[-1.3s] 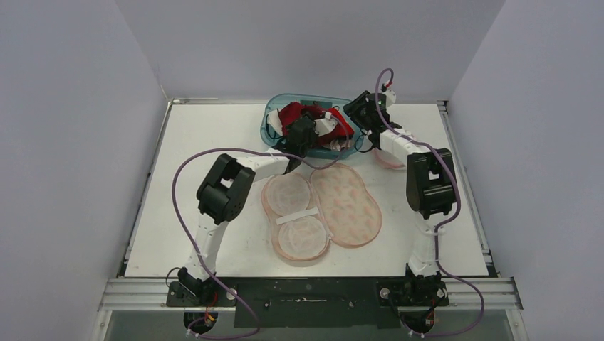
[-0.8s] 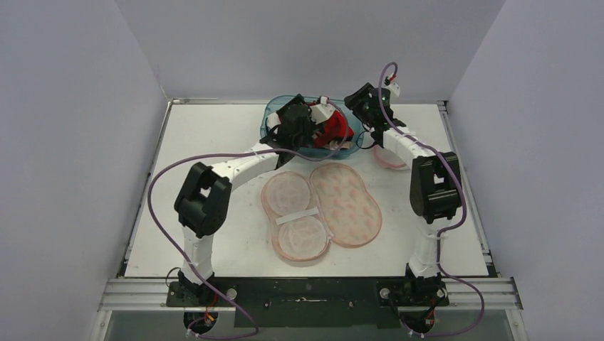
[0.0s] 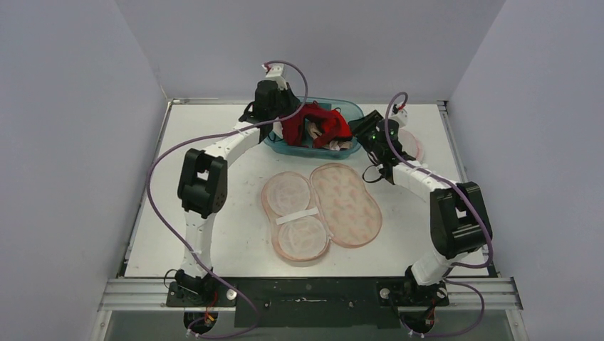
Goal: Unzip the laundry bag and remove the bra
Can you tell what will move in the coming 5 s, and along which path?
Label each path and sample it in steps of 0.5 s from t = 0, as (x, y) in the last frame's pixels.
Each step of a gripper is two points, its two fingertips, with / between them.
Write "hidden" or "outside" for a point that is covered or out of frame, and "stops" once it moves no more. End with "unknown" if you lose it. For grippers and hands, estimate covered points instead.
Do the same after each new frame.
peach patterned mesh laundry bag: (321, 213) (321, 213) (321, 213) (321, 213) (321, 213) (321, 213) (320, 213) (316, 215) (306, 211) (295, 216) (294, 217)
robot's left gripper: (297, 100)/(298, 100) (308, 114)/(308, 113) (318, 123)/(319, 123) (303, 118)/(319, 118) (292, 170)/(311, 171) (285, 197)/(303, 197) (281, 203)/(297, 201) (274, 206)/(289, 203) (262, 209)/(278, 205) (239, 212)/(254, 205) (234, 214)/(253, 205)
robot's right gripper: (350, 123)/(358, 130) (342, 147)/(351, 153) (346, 159)/(365, 169) (360, 159)/(382, 172) (368, 187)/(391, 200) (371, 202)/(390, 216) (371, 207)/(377, 211) (374, 209)/(376, 210) (343, 191)/(345, 190) (278, 221)/(284, 214) (287, 209)/(309, 192)

